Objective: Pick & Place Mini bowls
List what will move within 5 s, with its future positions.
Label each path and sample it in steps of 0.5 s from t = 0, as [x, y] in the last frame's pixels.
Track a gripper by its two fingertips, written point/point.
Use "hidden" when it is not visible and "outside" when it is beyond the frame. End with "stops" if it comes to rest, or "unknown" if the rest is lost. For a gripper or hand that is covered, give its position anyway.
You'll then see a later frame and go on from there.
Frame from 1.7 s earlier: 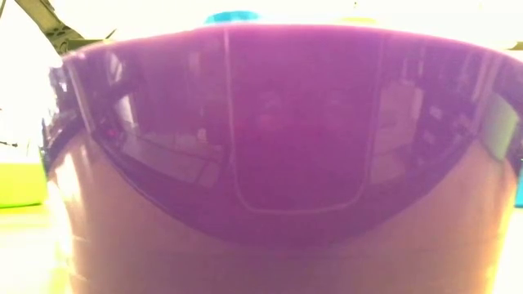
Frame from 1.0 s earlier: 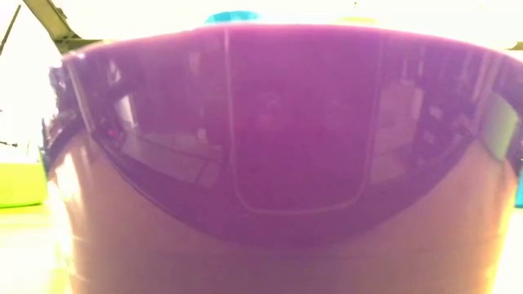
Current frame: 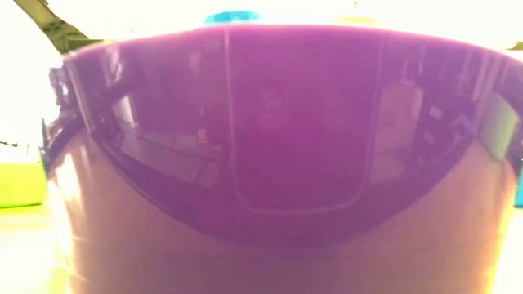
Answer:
purple mini bowl: hidden hidden hidden [132, 44] [141, 28] [138, 21] [139, 20] [142, 23] stops
left gripper: outside [123, 102]/[131, 98] [119, 72]/[127, 69] [106, 46]/[114, 42] [98, 24]/[106, 20] [94, 15]/[103, 12] [93, 11]/[103, 8] [95, 11]/[105, 7] outside outside outside

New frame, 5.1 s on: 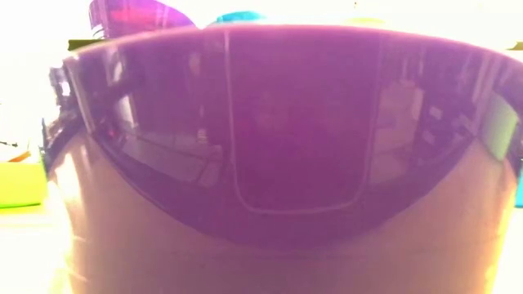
blue mini bowl: [500, 180] [500, 180] [500, 180] [500, 180] [500, 180] [500, 180] [500, 180] hidden [441, 8] [404, 3] [344, 0]
right gripper: outside [487, 27]/[513, 52] [479, 85]/[509, 96] [474, 130]/[504, 135] [477, 155]/[504, 159] [487, 167]/[506, 169] [492, 167]/[503, 168] [486, 111]/[494, 111] [460, 26]/[468, 26] outside outside

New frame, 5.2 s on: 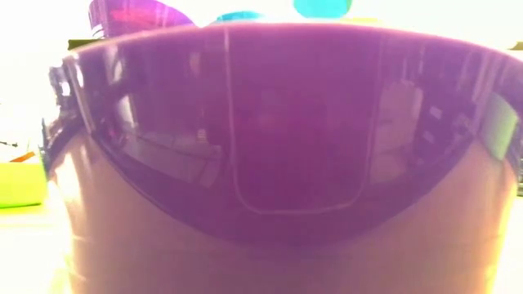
blue mini bowl: [324, 0] [281, 0] [266, 0] [254, 0] [256, 1] [253, 13] [252, 17] [252, 19] stops

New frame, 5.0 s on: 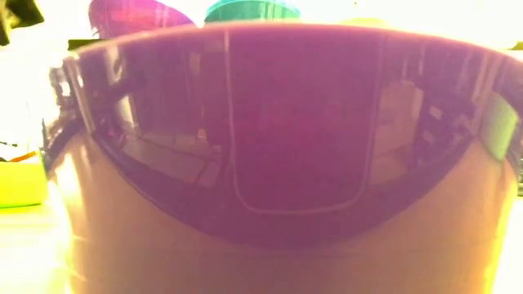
lime green mini bowl: [16, 180] [16, 180] [16, 180] [14, 174] [13, 172] [15, 177] [16, 180] [16, 178] [29, 148] [64, 76] [100, 5]
left gripper: [0, 47]/[5, 44] [0, 111]/[7, 110] [0, 148]/[4, 146] [0, 165]/[1, 164] [0, 170]/[0, 168] [0, 172]/[0, 170] [0, 174]/[0, 172] [0, 172]/[0, 171] [0, 169]/[0, 167] outside outside

